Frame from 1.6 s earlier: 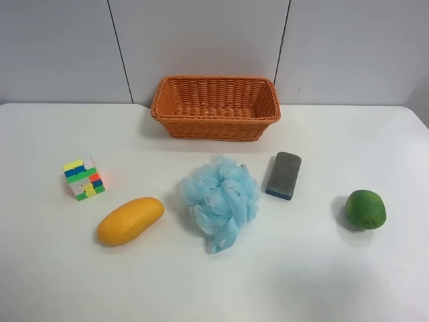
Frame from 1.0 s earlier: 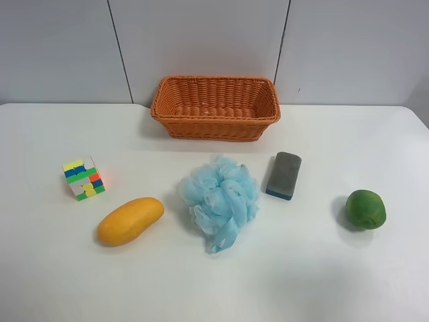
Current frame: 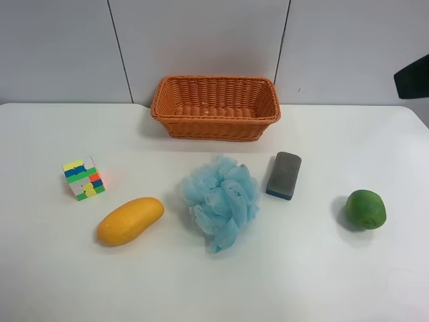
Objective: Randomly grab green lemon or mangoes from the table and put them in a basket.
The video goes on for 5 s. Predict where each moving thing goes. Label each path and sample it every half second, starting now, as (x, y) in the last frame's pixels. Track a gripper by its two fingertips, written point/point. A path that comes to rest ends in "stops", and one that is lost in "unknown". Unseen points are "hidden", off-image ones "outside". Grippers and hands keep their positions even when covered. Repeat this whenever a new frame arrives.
green lemon: (366, 209) (366, 209) (366, 209) (366, 209) (366, 209) (366, 209) (366, 209) (366, 210) (364, 208) (360, 185) (321, 93)
black robot gripper: outside outside outside outside outside (349, 210)/(401, 200) (346, 218)/(397, 209) (343, 226)/(391, 218) (343, 218)/(383, 212) (338, 195)/(379, 190) (301, 99)/(339, 95)

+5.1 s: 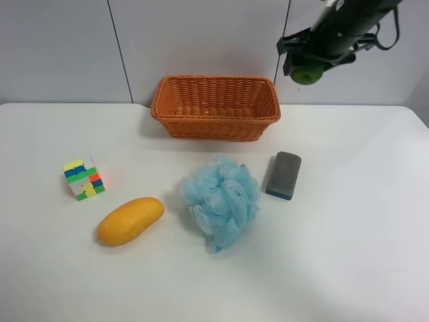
green lemon: (306, 70) (282, 84) (258, 98) (233, 106) (208, 105) stops
black robot gripper: (286, 75)/(323, 71) (263, 85)/(300, 80) (240, 94)/(276, 89) (228, 99)/(266, 92) (231, 97)/(271, 89) (286, 26)/(341, 5) outside outside outside outside outside

